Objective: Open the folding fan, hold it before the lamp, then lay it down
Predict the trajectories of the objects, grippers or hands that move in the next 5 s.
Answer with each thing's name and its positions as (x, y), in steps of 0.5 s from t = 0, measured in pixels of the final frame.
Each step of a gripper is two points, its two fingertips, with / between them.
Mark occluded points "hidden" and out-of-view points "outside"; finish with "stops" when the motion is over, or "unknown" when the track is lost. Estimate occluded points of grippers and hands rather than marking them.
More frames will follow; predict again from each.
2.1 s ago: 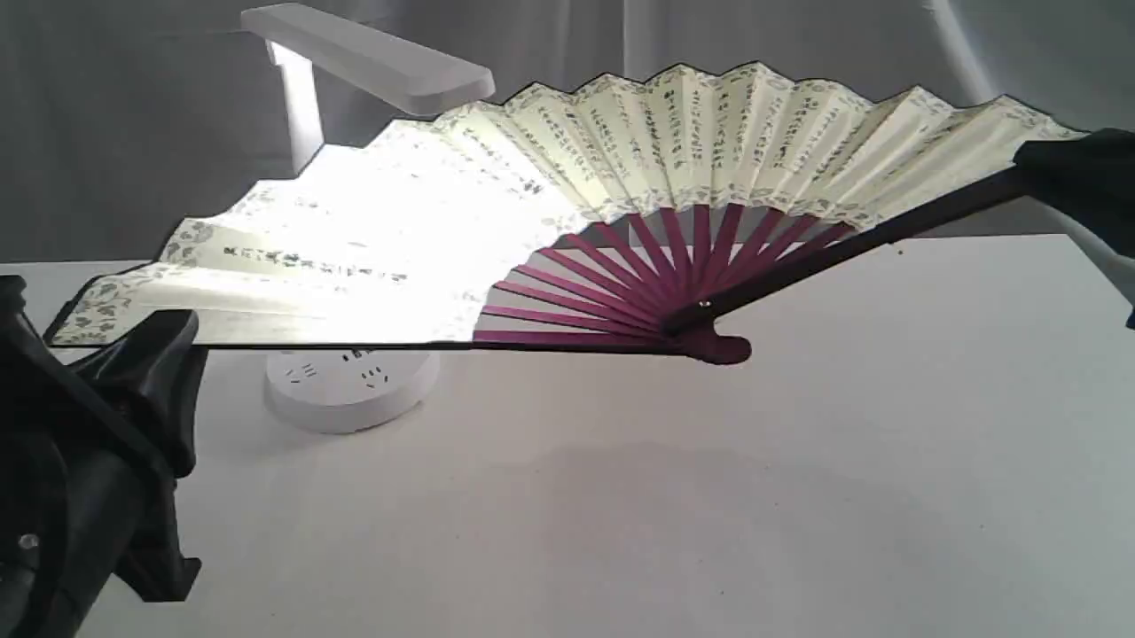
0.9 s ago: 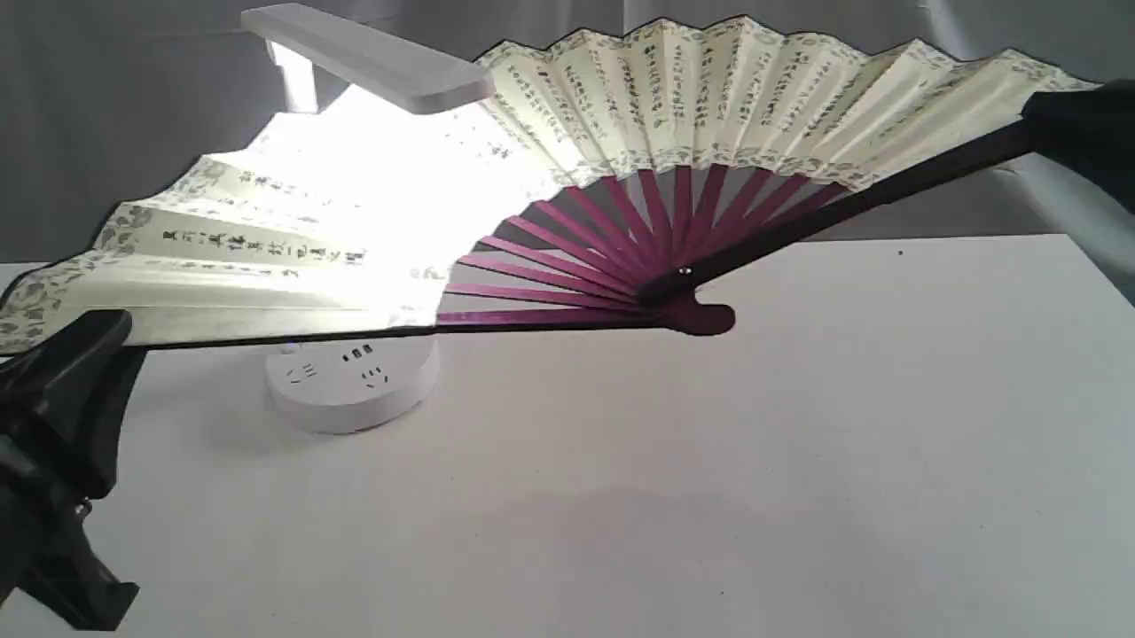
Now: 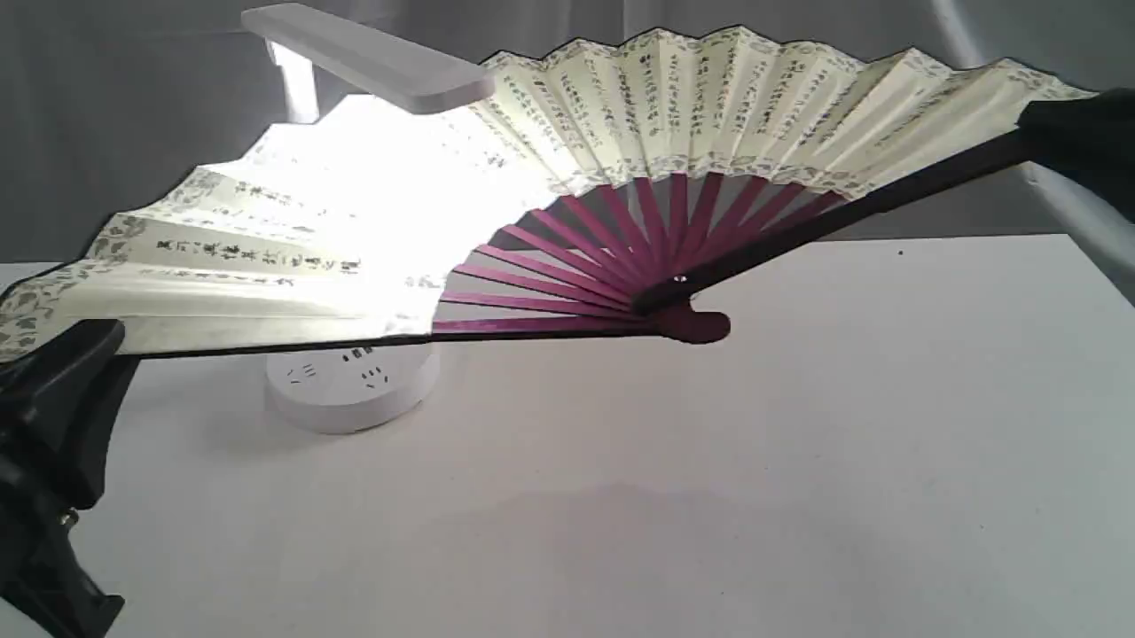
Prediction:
paper folding fan: (546, 195) (546, 197) (549, 206) (556, 232) (600, 320) (645, 346) (691, 375) (714, 386) (732, 400) (753, 417) (767, 429)
robot's left gripper: (107, 336)/(105, 333) (106, 339)/(104, 336) (106, 339)/(104, 336) (132, 373)/(130, 370) (204, 450)/(202, 447) (282, 449)/(281, 447) (355, 446)/(355, 443) (408, 452)/(408, 449) (415, 467)/(412, 450) (417, 502)/(404, 431) (388, 517)/(378, 439)
robot's right gripper: (1031, 124)/(1028, 138) (1030, 126)/(1027, 139) (1030, 126)/(1027, 139) (1022, 154)/(1021, 167) (1003, 233)/(1004, 246) (1008, 288)/(1010, 300) (1027, 332)/(1031, 346) (1060, 351)/(1066, 366) (1063, 357)/(1069, 371) (1067, 363)/(1074, 377) (1095, 383)/(1104, 398)

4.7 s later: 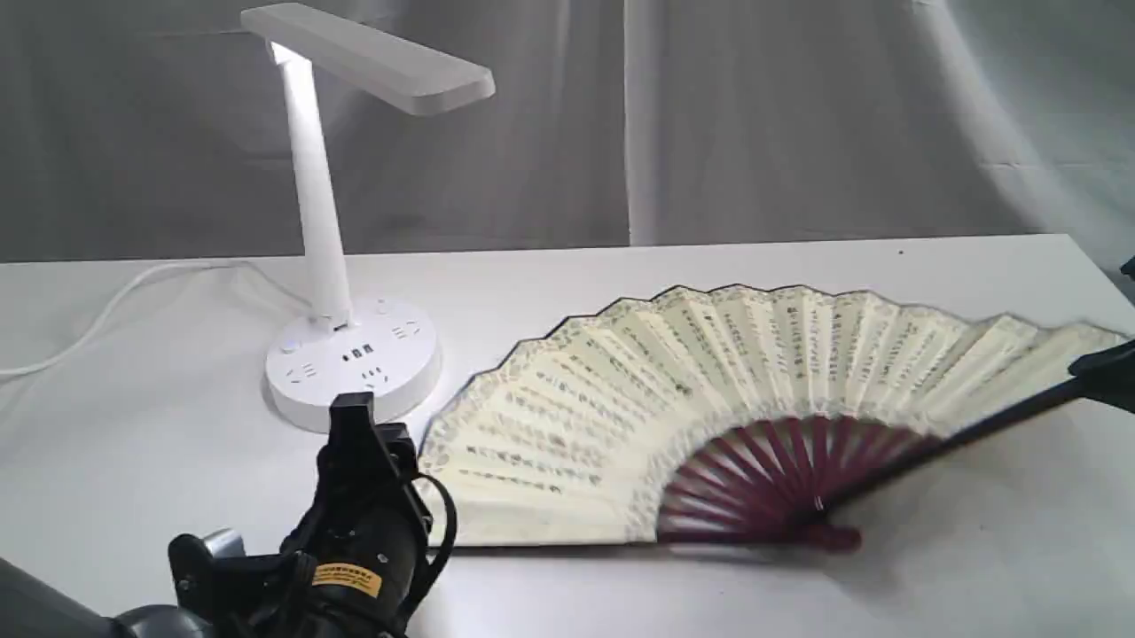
robot's left gripper: (411, 509)/(399, 431) (379, 499)/(372, 423) (391, 492)/(386, 416) (398, 464)/(405, 393) (393, 437)/(431, 372) (347, 467)/(376, 444) (188, 524)/(204, 519) (101, 471)/(101, 471) (94, 471)/(94, 471) (80, 473)/(80, 473) (49, 496)/(49, 496)
robot's right gripper: (1082, 375)/(1090, 390) (1095, 388)/(1106, 405) (1079, 369)/outside (1119, 364)/outside (1082, 391)/outside (973, 396)/(1042, 430) (993, 445)/(1030, 454) (1110, 409)/outside outside outside outside

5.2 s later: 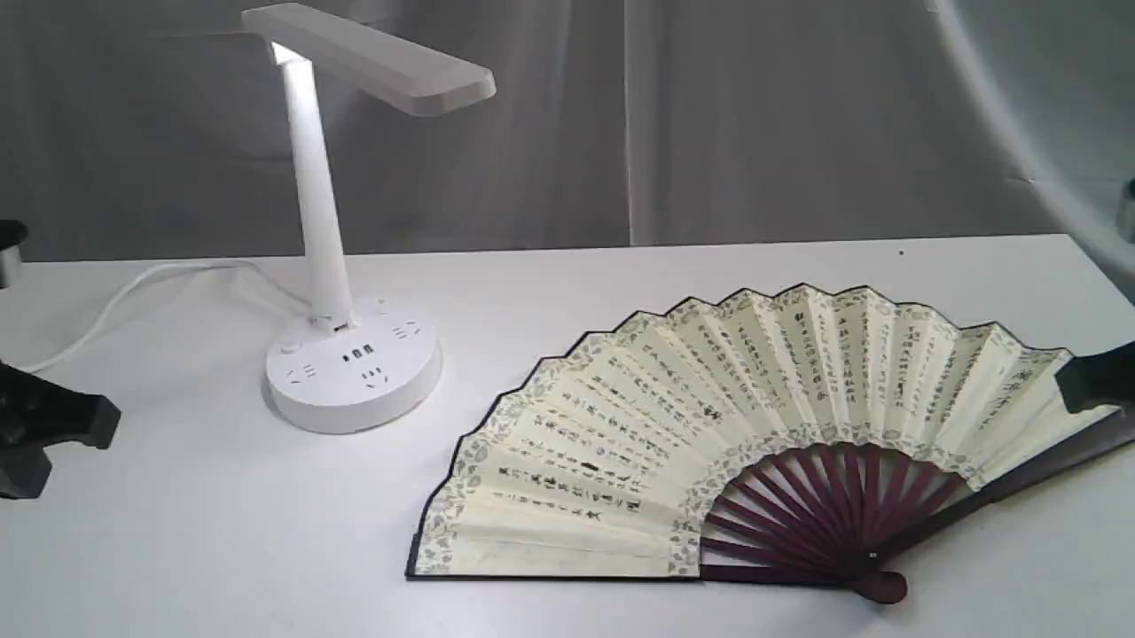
robot's left gripper: (38, 481)/(38, 481) outside outside outside outside outside outside outside outside outside outside

